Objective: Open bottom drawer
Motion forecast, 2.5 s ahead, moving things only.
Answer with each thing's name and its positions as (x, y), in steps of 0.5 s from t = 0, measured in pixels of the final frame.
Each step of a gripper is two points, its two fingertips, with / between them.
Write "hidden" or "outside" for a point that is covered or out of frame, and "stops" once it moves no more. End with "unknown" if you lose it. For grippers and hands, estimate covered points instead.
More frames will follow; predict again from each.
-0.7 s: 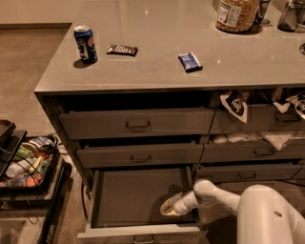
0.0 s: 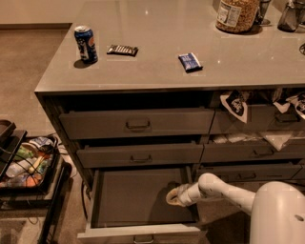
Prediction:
robot gripper: (167, 196)/(167, 199) (172, 194)/(172, 197) (177, 192)/(176, 195) (182, 191)/(181, 194) stops

